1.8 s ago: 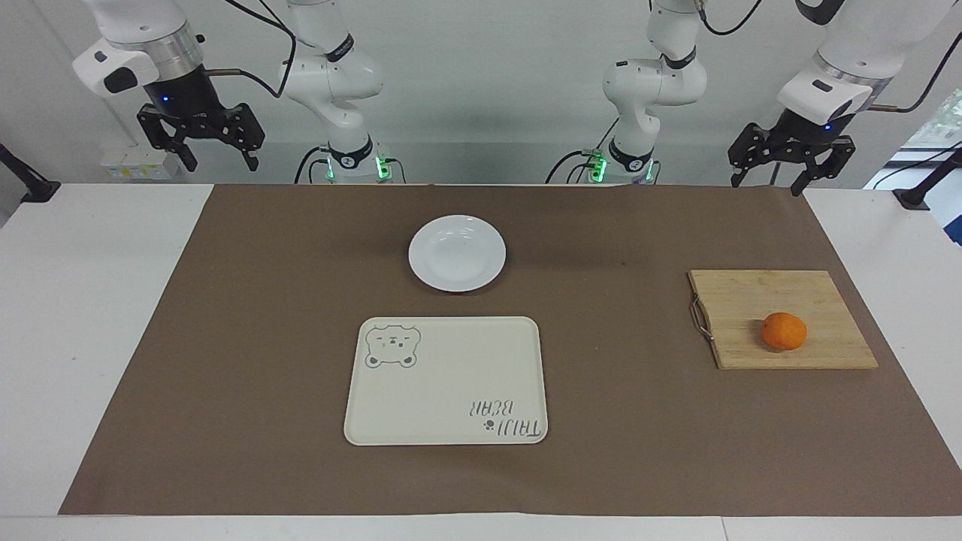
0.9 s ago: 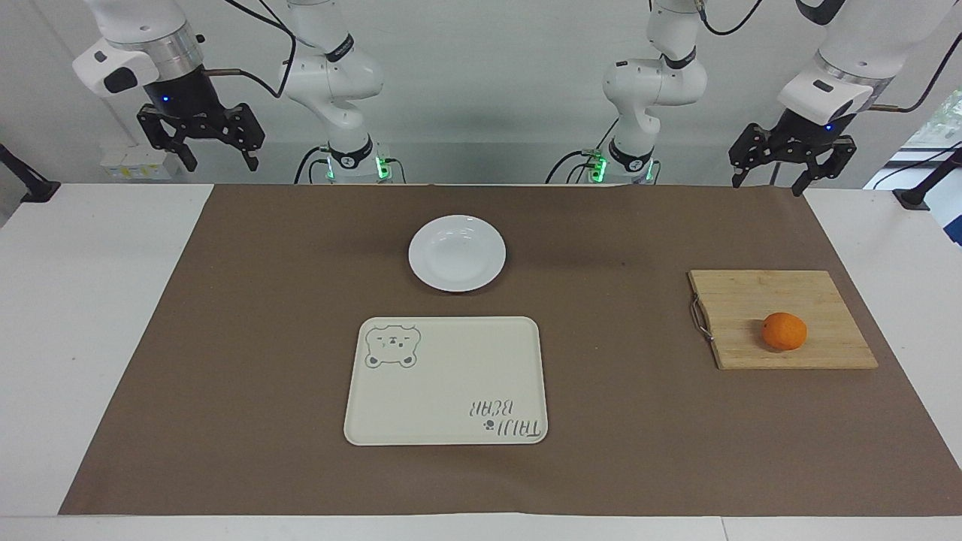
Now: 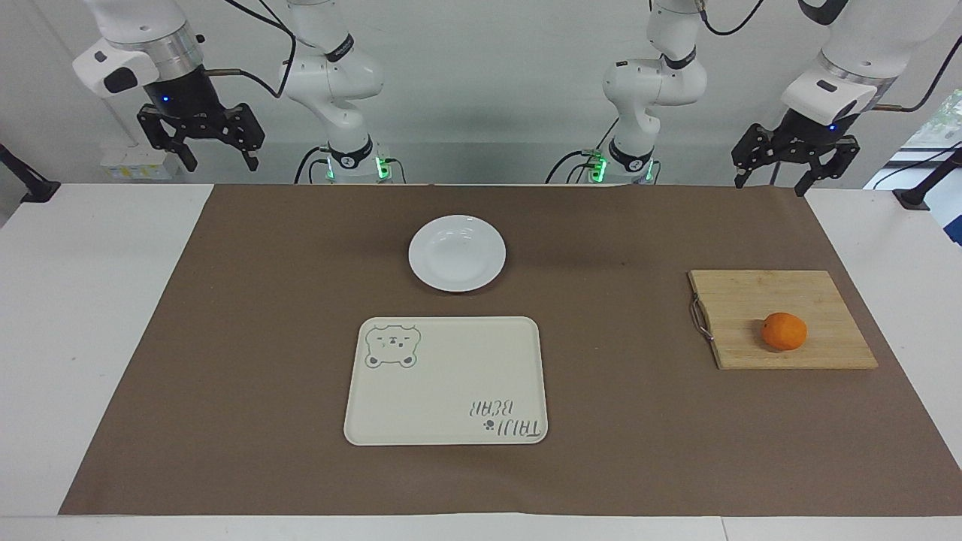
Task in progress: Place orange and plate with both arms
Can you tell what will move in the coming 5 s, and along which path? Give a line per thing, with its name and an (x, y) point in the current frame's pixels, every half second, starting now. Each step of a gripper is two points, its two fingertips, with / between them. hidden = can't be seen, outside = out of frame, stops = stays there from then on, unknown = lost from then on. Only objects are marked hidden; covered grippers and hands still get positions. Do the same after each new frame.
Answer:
robot's left gripper: (743, 184)/(799, 191) (747, 184)/(804, 191) (756, 186)/(812, 192) (776, 212)/(832, 217) (775, 242)/(830, 246) (776, 262)/(829, 267) (770, 286)/(820, 291) (777, 307)/(825, 313) (778, 335)/(826, 341) (765, 338)/(810, 344) (765, 341)/(800, 345)

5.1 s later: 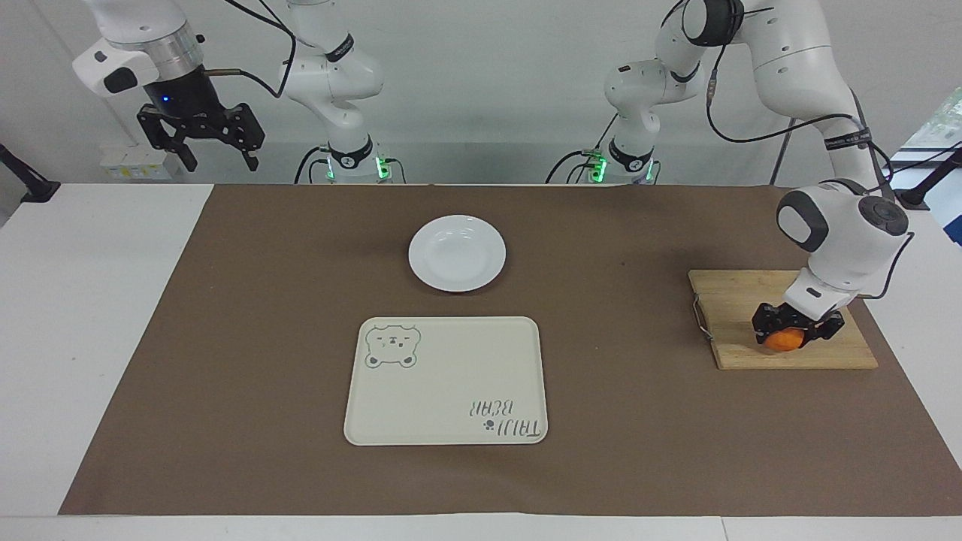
orange: (783, 332) (721, 324) (647, 311) (534, 280) (478, 262) (467, 259) stops
robot's left gripper: (764, 342)/(799, 346) (737, 334)/(774, 338) (617, 323)/(653, 327) (515, 290)/(549, 292) (454, 268)/(485, 273) (444, 256)/(480, 263) (443, 251)/(482, 259) (503, 267)/(546, 274) (621, 256)/(672, 265) (696, 221)/(751, 229) (719, 195)/(775, 203)
robot's right gripper: (195, 166)/(252, 166) (195, 166)/(252, 166) (195, 166)/(252, 166) (195, 166)/(252, 166) (195, 166)/(252, 166) (195, 166)/(252, 166) (195, 166)/(252, 166) (195, 166)/(252, 166) (196, 165)/(253, 165) (215, 181)/(269, 178) (272, 223)/(319, 213)

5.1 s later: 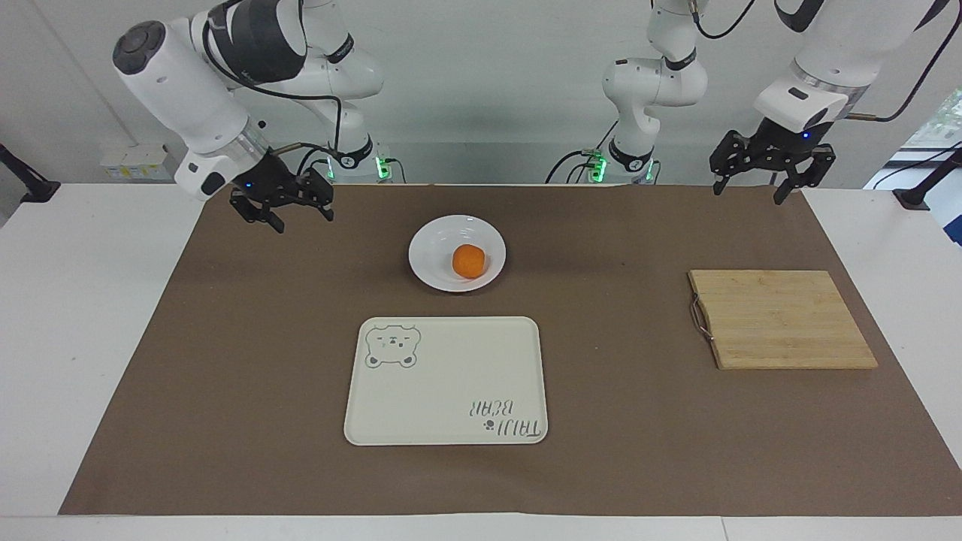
robot's right gripper: (286, 229)/(331, 218) (336, 257)/(371, 239) (375, 261)/(404, 243) (396, 261)/(421, 244) (402, 258)/(426, 243) (408, 254)/(430, 240) (412, 253)/(432, 241) (425, 249)/(427, 247) (428, 247)/(429, 247) (424, 246)/(425, 245) (416, 258)/(417, 257)

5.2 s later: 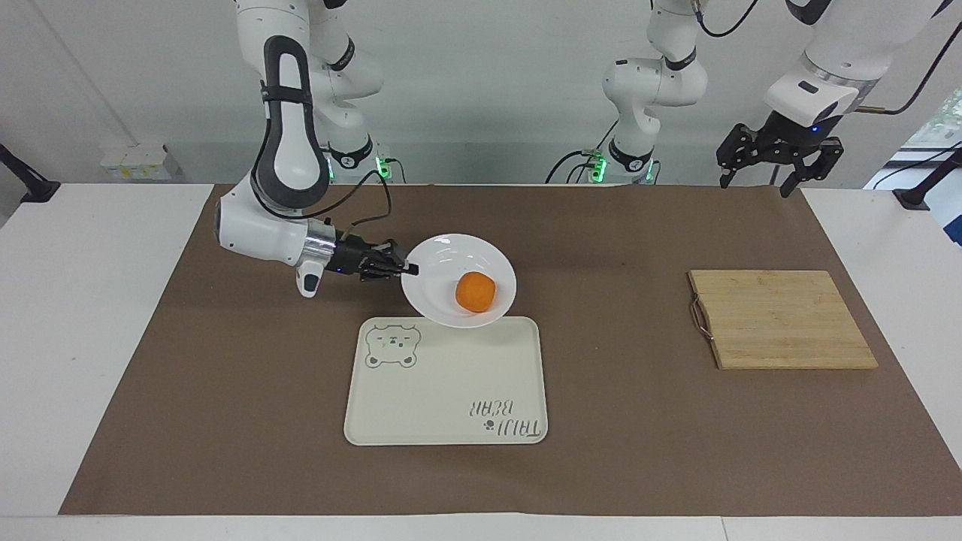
orange: (475, 292) (471, 314) (476, 341) (486, 370) (482, 362) (477, 376) (475, 381) stops
white plate: (458, 280) (452, 321) (457, 359) (458, 375) (457, 376) (452, 383) stops
robot's right gripper: (415, 273)/(417, 272) (398, 314)/(399, 313) (416, 345)/(417, 345) (415, 359)/(416, 359) (413, 361)/(414, 361) (405, 370)/(412, 366) (362, 370)/(394, 355) (308, 351)/(353, 340) (290, 316)/(341, 309) (243, 255)/(299, 251) (217, 193)/(272, 193)

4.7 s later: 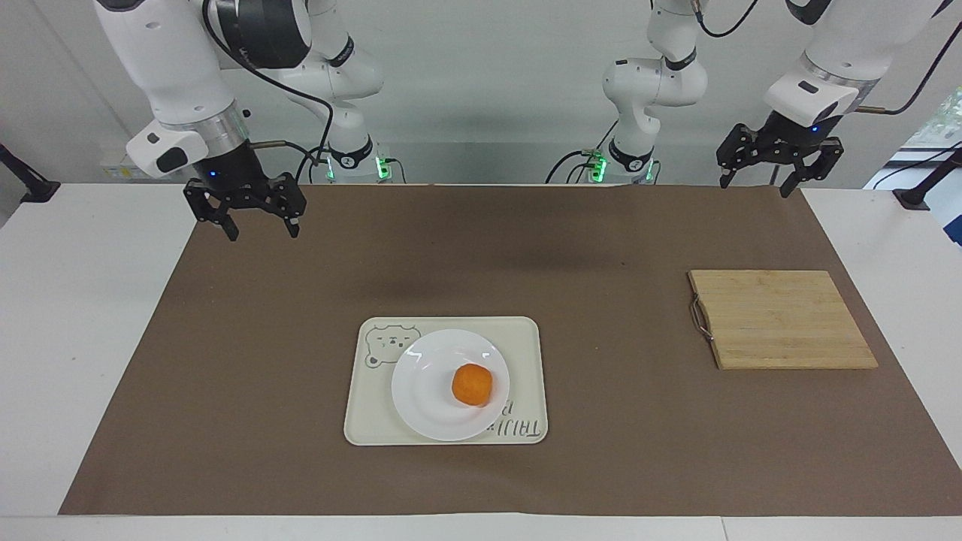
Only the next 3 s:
robot's right gripper: (237, 237)/(293, 234) (209, 176)/(264, 176) (205, 164)/(256, 165) (188, 168)/(245, 169) (192, 164)/(249, 165) stops

